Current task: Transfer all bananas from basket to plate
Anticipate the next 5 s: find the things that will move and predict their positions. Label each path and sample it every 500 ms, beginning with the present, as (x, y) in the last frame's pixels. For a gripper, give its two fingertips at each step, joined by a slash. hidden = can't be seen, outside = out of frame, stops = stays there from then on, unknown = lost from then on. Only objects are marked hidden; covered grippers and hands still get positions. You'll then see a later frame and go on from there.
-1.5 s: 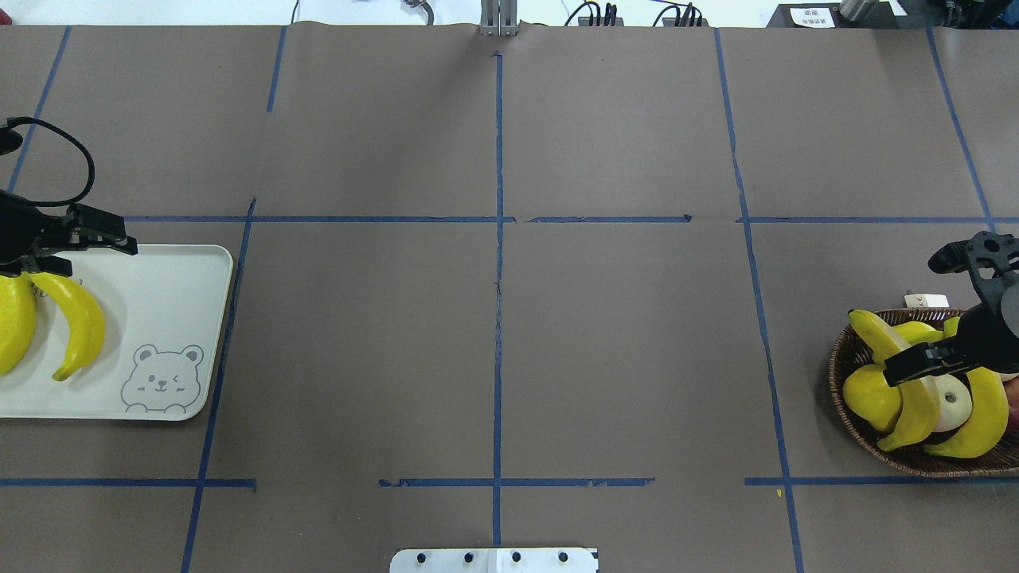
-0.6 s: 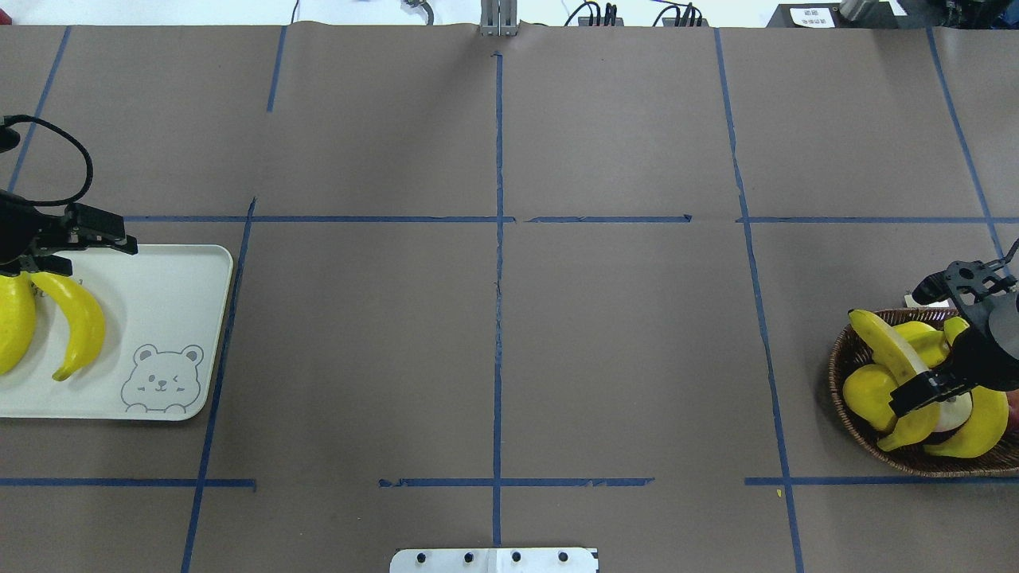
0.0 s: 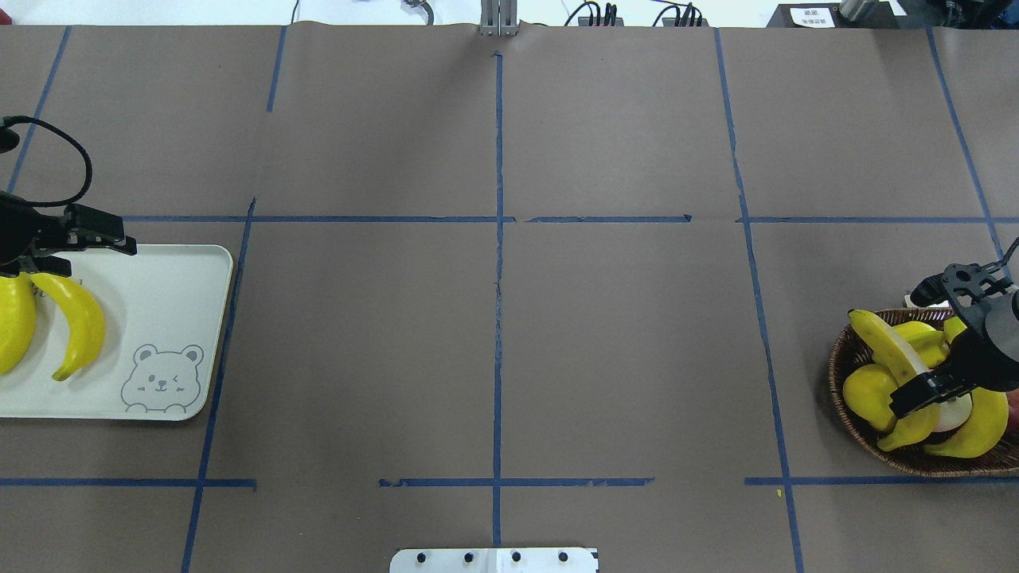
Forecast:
yellow banana: (903, 377) (906, 377) (910, 376) (908, 343) (904, 299) (781, 280) (639, 271) (590, 293) (540, 314) (505, 328) (503, 331)
robot's left gripper: (72, 268)/(133, 249) (71, 270)/(132, 250) (68, 271)/(129, 251) (68, 271)/(129, 251) (81, 268)/(142, 249) (171, 244)/(228, 223) (308, 251)/(357, 218) (431, 267)/(473, 223) (465, 280)/(508, 237) (486, 314)/(529, 276) (503, 313)/(520, 298)
robot's right gripper: (893, 411)/(946, 391) (895, 410)/(937, 394) (900, 409)/(925, 400) (910, 391)/(933, 384) (907, 338)/(931, 332) (771, 284)/(795, 282) (612, 303)/(640, 303) (515, 339)/(544, 337) (487, 362)/(518, 358) stops

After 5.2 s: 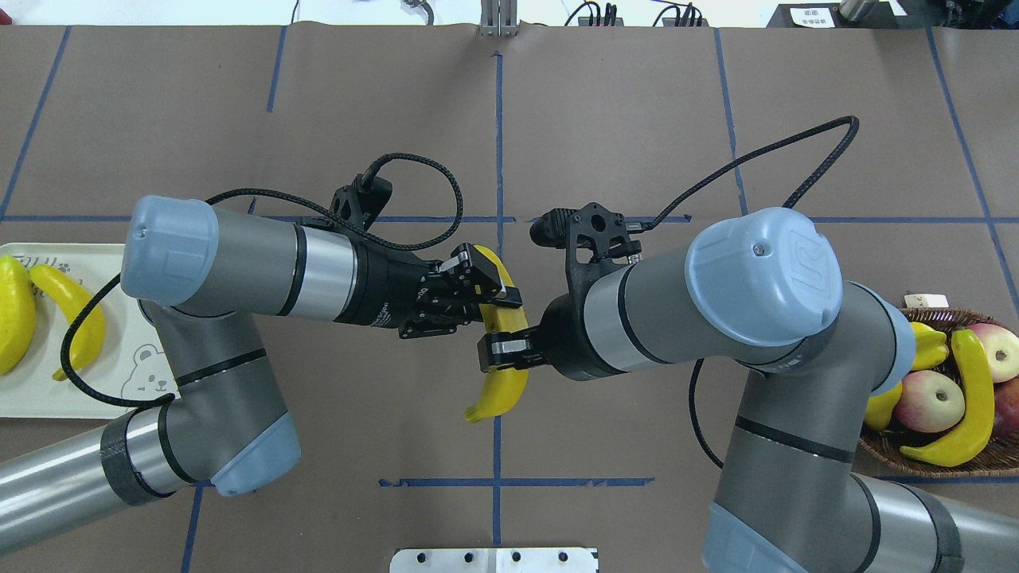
yellow banana: (502, 334) (473, 327) (412, 315) (270, 309) (156, 317) (111, 318) (100, 324) (99, 331) stops
robot's left gripper: (502, 313)/(518, 299) (496, 312)/(513, 298) (424, 287)/(441, 275) (269, 288)/(290, 281) (150, 295)/(172, 290) (118, 298)/(140, 295) (106, 308)/(129, 304) (98, 313)/(126, 308) (69, 293)/(137, 281) (79, 265)/(146, 251) (101, 250)/(167, 233)
robot's right gripper: (483, 362)/(519, 358) (468, 360)/(540, 357) (472, 354)/(544, 354) (480, 349)/(552, 349) (513, 340)/(582, 342) (557, 327)/(623, 331) (559, 325)/(624, 329) (556, 322)/(622, 327) (583, 322)/(649, 328) (706, 319)/(772, 329) (821, 339)/(889, 344)

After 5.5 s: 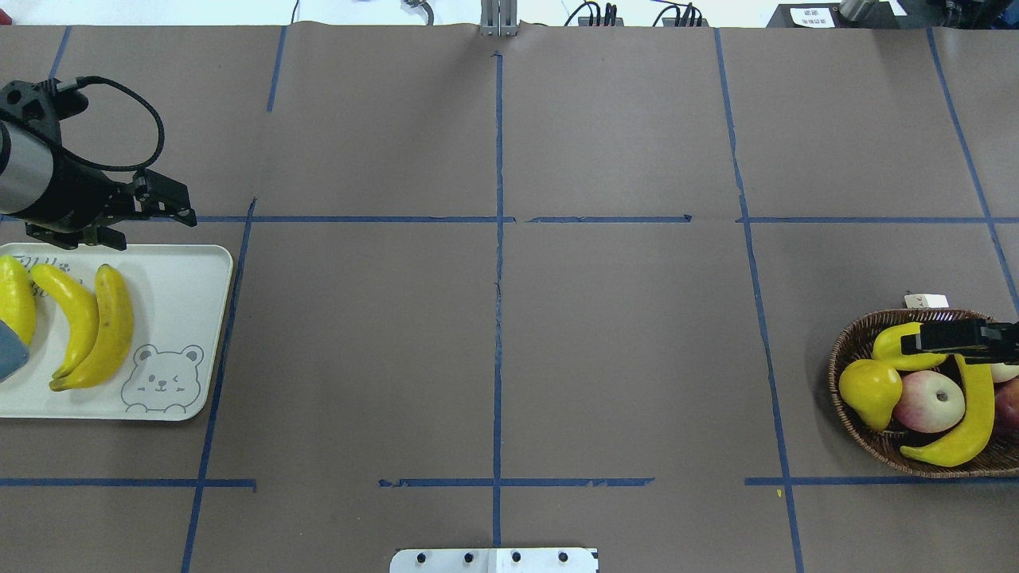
yellow banana: (968, 407) (968, 407) (968, 407) (968, 407) (968, 407) (974, 403) (986, 395) (993, 377) (887, 310) (762, 258) (636, 269)
robot's left gripper: (127, 242)/(192, 220) (152, 246)/(215, 223) (155, 247)/(218, 223) (156, 247)/(219, 223) (155, 248)/(219, 224) (153, 248)/(217, 225) (151, 249)/(215, 225) (154, 248)/(218, 225) (223, 248)/(286, 228) (321, 261)/(379, 249) (395, 272)/(451, 266)
robot's right gripper: (899, 346)/(958, 355) (940, 364)/(999, 377) (953, 377)/(1014, 386) (944, 369)/(1004, 379) (946, 371)/(1004, 380) (959, 370)/(986, 374) (981, 359)/(1006, 366) (985, 336)/(1006, 345) (883, 258)/(906, 267) (761, 213)/(786, 227) (642, 230)/(668, 245)

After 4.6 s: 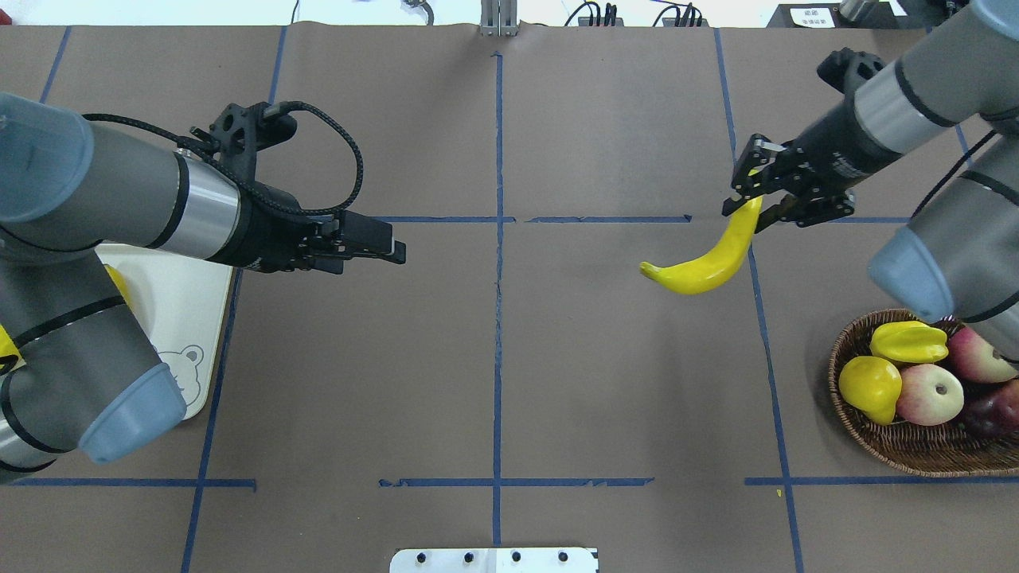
yellow banana: (718, 255) (618, 273) (582, 291) (566, 301) (571, 307) (569, 322) (560, 331) (559, 328) (560, 332) (561, 336) (561, 344)
robot's left gripper: (342, 264)/(399, 254) (411, 275)/(466, 271) (462, 280)/(514, 284) (500, 306)/(555, 315) (510, 314)/(564, 323) (512, 313)/(565, 323) (520, 316)/(573, 327) (528, 329)/(581, 341) (538, 341)/(590, 353) (549, 344)/(591, 354) (562, 350)/(589, 354)
robot's right gripper: (724, 213)/(749, 227) (626, 235)/(652, 250) (589, 255)/(616, 270) (571, 260)/(599, 274) (581, 268)/(609, 283) (581, 282)/(610, 297) (571, 290)/(600, 305) stops

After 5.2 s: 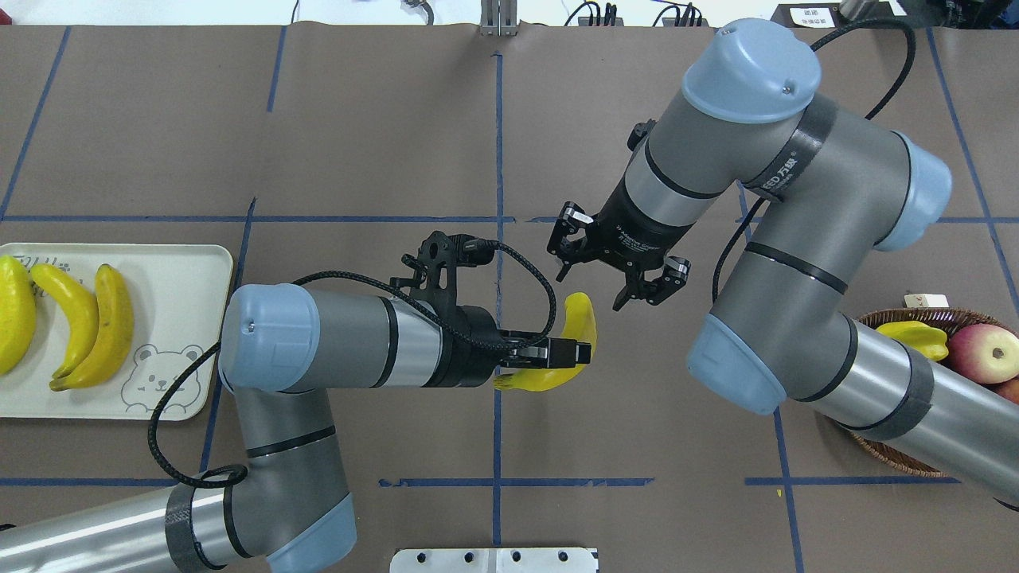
yellow banana: (559, 353) (552, 351) (515, 326) (377, 284) (228, 257) (143, 268) (151, 309) (153, 323) (155, 329) (157, 336) (158, 337)
robot's left gripper: (562, 350)/(587, 353) (559, 349)/(582, 352) (519, 323)/(541, 325) (390, 276)/(409, 275) (227, 242)/(248, 238) (144, 260)/(171, 256) (156, 310)/(183, 308) (152, 319)/(179, 317) (131, 322)/(189, 317) (80, 316)/(152, 316) outside/(5, 280)
robot's right gripper: (563, 279)/(611, 303) (562, 260)/(628, 294) (623, 212)/(690, 250) (689, 180)/(757, 216) (750, 157)/(820, 190) (792, 158)/(863, 184) (796, 158)/(867, 184) (796, 157)/(867, 183) (797, 156)/(868, 182) (833, 167)/(906, 183) (974, 184)/outside

